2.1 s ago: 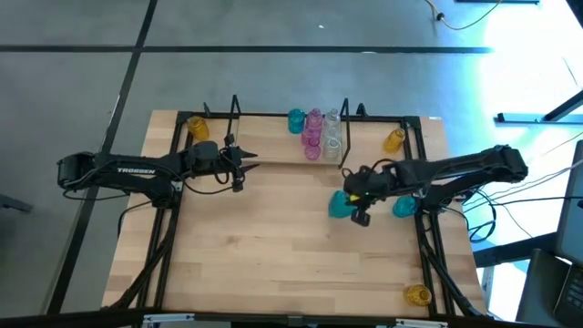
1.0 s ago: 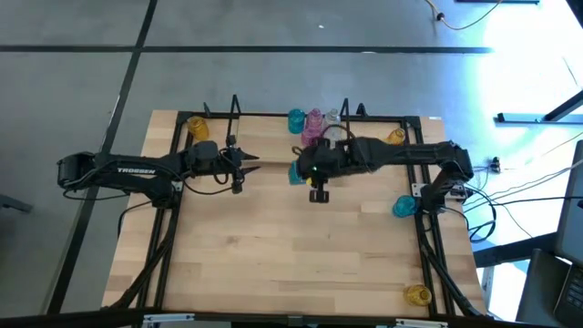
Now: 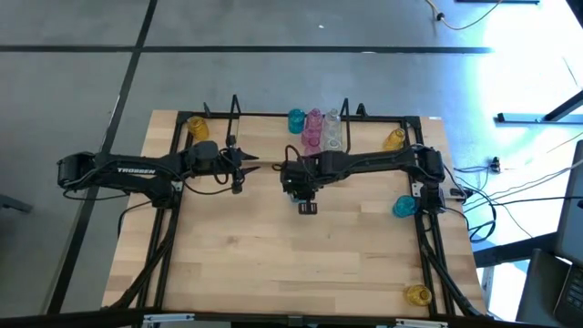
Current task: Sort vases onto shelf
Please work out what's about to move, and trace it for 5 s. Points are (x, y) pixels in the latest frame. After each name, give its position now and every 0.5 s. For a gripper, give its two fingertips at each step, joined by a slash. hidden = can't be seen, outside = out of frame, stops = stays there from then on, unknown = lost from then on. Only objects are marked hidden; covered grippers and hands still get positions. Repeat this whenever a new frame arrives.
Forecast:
teal glass vase: (299, 190) (299, 190) (299, 190) (299, 190) (299, 190) (299, 190) (299, 190) (297, 190) (296, 189) (292, 177) (293, 155)
robot's right gripper: (299, 193)/(299, 188) (298, 193)/(299, 182) (297, 191)/(298, 179) (307, 196)/(306, 183) (311, 193)/(311, 181) (298, 194)/(299, 181) (296, 191)/(299, 173) (294, 190)/(295, 179) (294, 187)/(295, 177) (289, 176)/(292, 166) (288, 154)/(292, 144)

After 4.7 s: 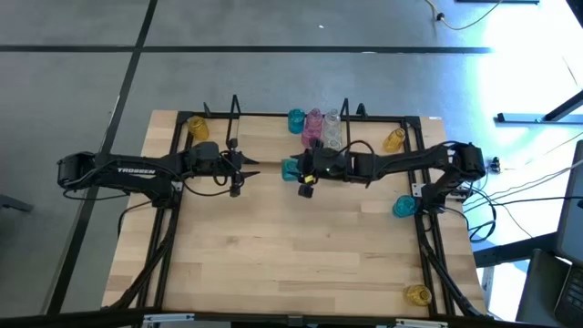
teal glass vase: (291, 170) (293, 144) (293, 136) stops
robot's right gripper: (288, 170)/(291, 160) (290, 143)/(295, 133) (290, 133)/(295, 123) (288, 136)/(292, 126) (290, 135)/(293, 126) (289, 136)/(295, 122) (288, 140)/(294, 125) (288, 169)/(290, 159) (289, 158)/(290, 153) (288, 152)/(290, 148) (287, 147)/(289, 143)

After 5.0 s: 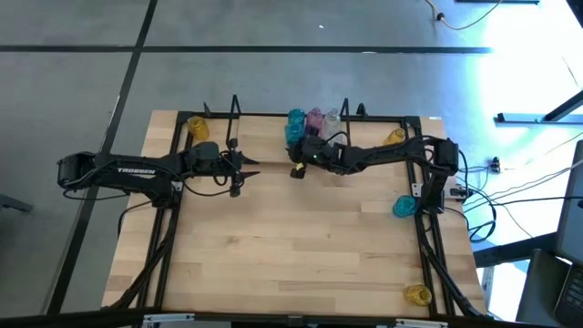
robot's right gripper: (287, 147)/(289, 143) (288, 145)/(289, 141) (287, 142)/(289, 138) (286, 144)/(287, 139) (295, 170)/(296, 165) (364, 189)/(367, 185) (394, 196)/(403, 191) (405, 206)/(414, 201) (405, 204)/(414, 200) (405, 205)/(414, 200) (399, 202)/(408, 197)

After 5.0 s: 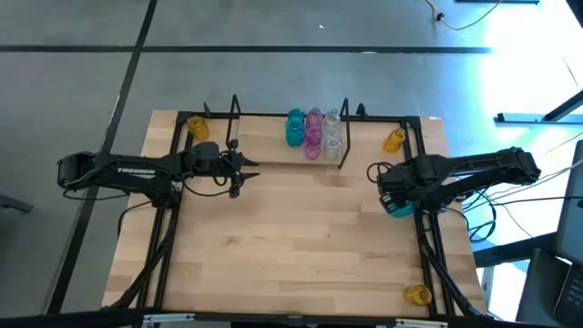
teal glass vase: (403, 206) (403, 206) (403, 206) (374, 210) (339, 215) (330, 226) (329, 222) (323, 217) (304, 215) (286, 211) (279, 207)
robot's left gripper: (260, 166)/(260, 173) (260, 166)/(260, 173) (260, 166)/(260, 173) (260, 166)/(260, 173) (260, 166)/(260, 173) (260, 171)/(259, 179) (261, 175)/(261, 182) (263, 173)/(262, 180) (264, 174)/(263, 182) (264, 179)/(263, 187) (266, 179)/(265, 191)
robot's right gripper: (399, 202)/(408, 197) (400, 209)/(413, 202) (403, 209)/(409, 204) (387, 203)/(392, 200) (373, 202)/(374, 200) (355, 200)/(359, 194) (333, 229)/(336, 215) (325, 226)/(329, 212) (311, 223)/(314, 211) (286, 216)/(288, 204) (284, 215)/(286, 204)

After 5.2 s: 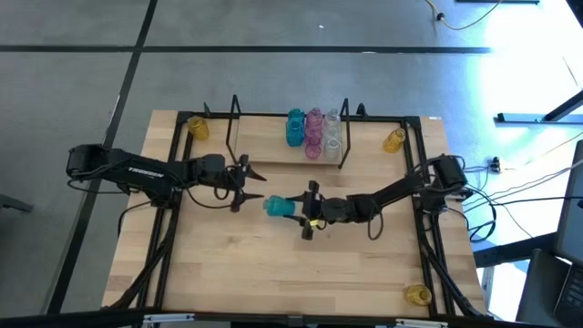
teal glass vase: (279, 206) (289, 206) (291, 206) (289, 210) (288, 210) (291, 208) (294, 206) stops
robot's left gripper: (267, 181)/(265, 195) (267, 185)/(264, 199) (268, 185)/(265, 199) (268, 185)/(265, 199) (268, 184)/(265, 199) (272, 188)/(268, 203) (282, 189)/(277, 204) (283, 192)/(279, 207) stops
robot's right gripper: (284, 214)/(286, 202) (288, 211)/(291, 199) (293, 213)/(295, 202) (288, 220)/(291, 202) (289, 216)/(291, 203) (298, 211)/(301, 197) stops

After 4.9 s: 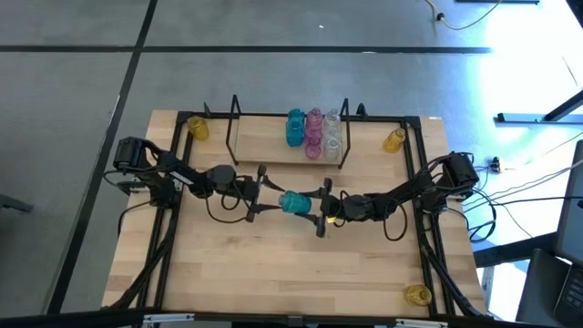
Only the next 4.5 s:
teal glass vase: (295, 202) (294, 203) (293, 203) (291, 191) (290, 188) (290, 188) (290, 189) (291, 185) (291, 162) (291, 149)
robot's left gripper: (285, 192)/(282, 207) (288, 196)/(285, 207) (288, 196)/(286, 205) (290, 186)/(288, 194) (292, 180)/(291, 189) (293, 180)/(292, 191) (296, 182)/(295, 192) (295, 180)/(295, 188) (294, 149)/(296, 157) (295, 140)/(297, 148)
robot's right gripper: (296, 210)/(299, 196) (297, 210)/(300, 196) (295, 212)/(300, 192) (301, 208)/(308, 187) (309, 207)/(317, 187) stops

